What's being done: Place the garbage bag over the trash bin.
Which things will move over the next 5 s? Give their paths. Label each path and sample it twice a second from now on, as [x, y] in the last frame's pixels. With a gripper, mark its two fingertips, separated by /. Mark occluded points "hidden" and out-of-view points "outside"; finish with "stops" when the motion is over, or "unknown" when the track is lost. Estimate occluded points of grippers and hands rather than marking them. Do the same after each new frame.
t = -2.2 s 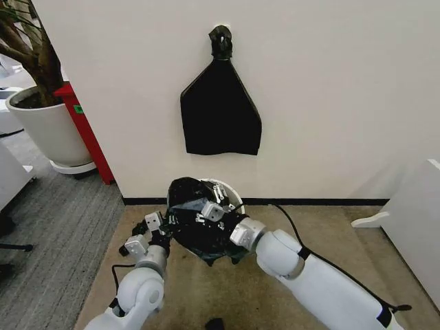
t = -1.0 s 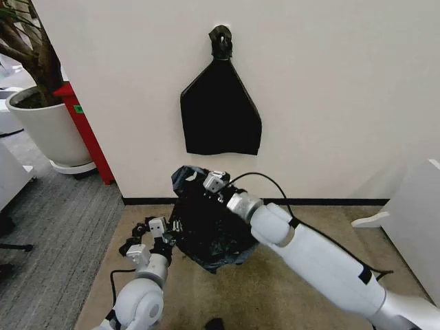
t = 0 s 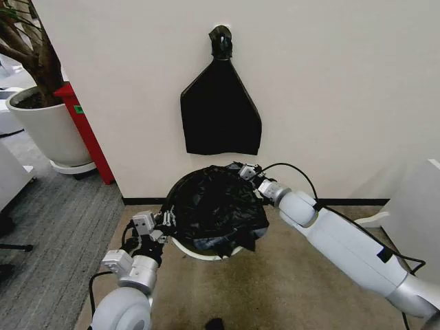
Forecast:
black garbage bag: [216, 210] [209, 203] [202, 203] [203, 205] [199, 201] [199, 190] [197, 187] [197, 186] [198, 189] [198, 196] [198, 205]
white trash bin: [212, 217] [204, 208] [199, 206] [200, 208] [197, 205] [197, 195] [195, 192] [197, 190] [199, 191] [199, 198] [199, 206]
robot's left gripper: [166, 198]/[167, 197] [157, 191]/[158, 191] [158, 197]/[159, 197] [160, 201]/[161, 201] [158, 201]/[159, 200] [159, 192]/[160, 192] [157, 190]/[159, 190] [160, 188]/[161, 187] [161, 190]/[161, 189] [160, 193]/[161, 192] [160, 198]/[161, 197]
robot's right gripper: [239, 163]/[239, 164] [237, 168]/[236, 169] [240, 161]/[230, 172] [251, 150]/[234, 164] [242, 141]/[220, 152] [254, 186]/[228, 190] [251, 205]/[226, 208] [249, 216]/[225, 220] [256, 221]/[232, 225] [256, 223]/[233, 228] [258, 209]/[231, 219]

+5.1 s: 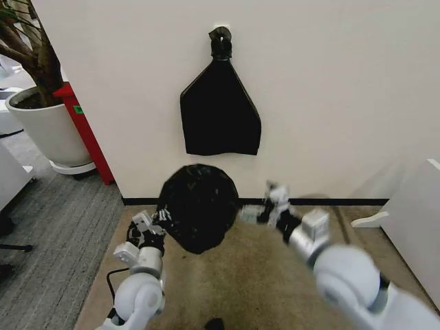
black garbage bag: [198, 207] [211, 215] [215, 215] [218, 217] [220, 218] [211, 213] [209, 212] [209, 213] [210, 213] [215, 213] [216, 213]
white trash bin: [199, 208] [212, 216] [215, 216] [217, 218] [220, 220] [212, 215] [210, 214] [210, 214] [210, 214] [215, 215] [216, 215]
robot's left gripper: [163, 200]/[164, 199] [178, 199]/[179, 200] [182, 196]/[184, 197] [183, 195]/[185, 196] [185, 200]/[186, 200] [172, 194]/[174, 195] [169, 199]/[170, 199] [173, 199]/[174, 199] [176, 200]/[177, 200] stops
robot's right gripper: [264, 188]/[236, 200] [251, 139]/[236, 166] [241, 145]/[235, 171] [227, 151]/[222, 176] [219, 147]/[214, 172] [229, 136]/[223, 163] [240, 120]/[221, 141] [228, 188]/[214, 192] [210, 205]/[210, 205] [209, 204]/[209, 204] [216, 198]/[215, 198]

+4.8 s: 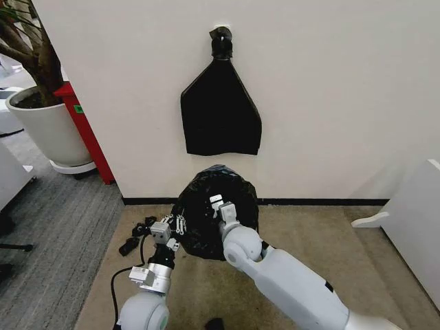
black garbage bag: [217, 213] [215, 214] [213, 215] [212, 214] [210, 214] [205, 214] [202, 212] [210, 212] [215, 214] [217, 215] [220, 217]
white trash bin: [217, 215] [215, 216] [214, 216] [213, 215] [210, 214] [205, 214] [202, 212] [211, 212] [215, 214] [218, 216] [220, 217]
robot's left gripper: [180, 200]/[182, 200] [177, 197]/[179, 197] [177, 199]/[179, 199] [178, 199]/[179, 199] [174, 199]/[175, 199] [170, 202]/[171, 202] [167, 205]/[168, 205] [172, 202]/[173, 202] [184, 199]/[185, 199] stops
robot's right gripper: [209, 202]/[209, 202] [224, 202]/[224, 202] [198, 204]/[197, 204] [208, 196]/[208, 196] [193, 192]/[188, 194] [216, 181]/[195, 190] [260, 167]/[230, 176] [282, 142]/[253, 155] [251, 137]/[242, 163] [229, 145]/[226, 171] [218, 149]/[216, 173]

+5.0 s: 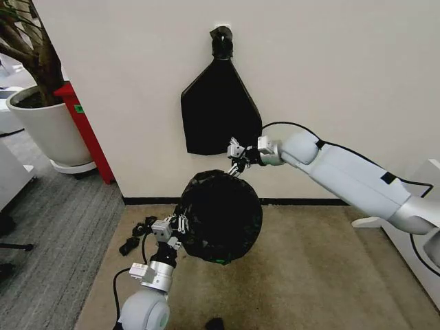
black garbage bag: [220, 217] [221, 217] [221, 216] [215, 212] [207, 211] [200, 208] [198, 196] [195, 198] [194, 203] [196, 206] [197, 206]
white trash bin: [220, 217] [222, 217] [221, 216] [216, 213] [207, 211] [201, 208] [199, 197] [197, 198] [196, 203] [197, 206] [198, 206]
robot's left gripper: [183, 200]/[185, 200] [184, 201]/[185, 201] [183, 201]/[185, 201] [179, 200]/[180, 200] [171, 203]/[172, 203] [165, 205]/[166, 205] [165, 201]/[166, 200] [162, 204]/[163, 203] [163, 211]/[164, 210] stops
robot's right gripper: [218, 149]/[216, 173] [209, 147]/[207, 171] [209, 146]/[206, 169] [205, 143]/[203, 168] [237, 95]/[216, 117] [275, 128]/[245, 133] [282, 185]/[256, 180] [274, 221]/[249, 216] [256, 237]/[232, 235] [243, 241]/[218, 240] [240, 240]/[217, 238]

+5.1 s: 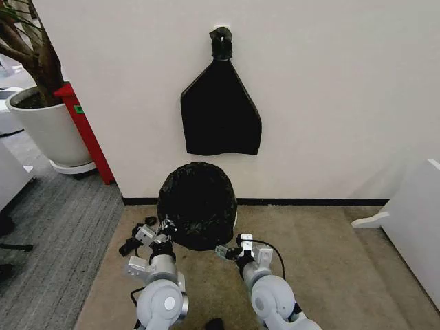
black garbage bag: [197, 206] [193, 206] [192, 204] [195, 206] [195, 206] [195, 206] [199, 220] [203, 233] [208, 247] stops
white trash bin: [199, 206] [195, 204] [193, 204] [196, 206] [197, 205] [197, 206] [201, 219] [205, 232] [209, 245] stops
robot's left gripper: [165, 213]/[165, 212] [161, 211]/[162, 210] [160, 210]/[161, 209] [162, 213]/[162, 212] [162, 212]/[162, 211] [163, 212]/[163, 211] [164, 216]/[165, 215] [174, 236]/[175, 235] [177, 240]/[178, 239] [170, 242]/[181, 234] [142, 249]/[167, 237]
robot's right gripper: [240, 240]/[217, 239] [246, 249]/[223, 248] [245, 250]/[221, 250] [241, 239]/[218, 239] [241, 245]/[219, 244] [238, 242]/[215, 243] [239, 239]/[214, 243] [263, 217]/[236, 217] [260, 212]/[233, 213] [258, 210]/[231, 211] [263, 199]/[236, 200]

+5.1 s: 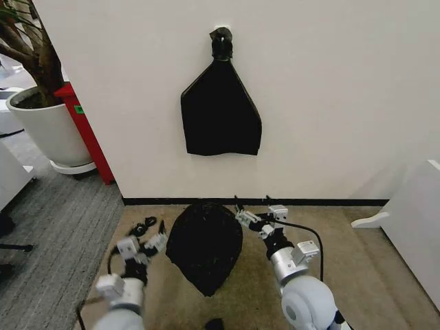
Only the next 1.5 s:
robot's left gripper: [134, 230]/[162, 223] [134, 200]/[161, 203] stops
robot's right gripper: [265, 195]/[238, 196] [284, 190]/[257, 193] [284, 195]/[257, 196] [284, 195]/[257, 196]

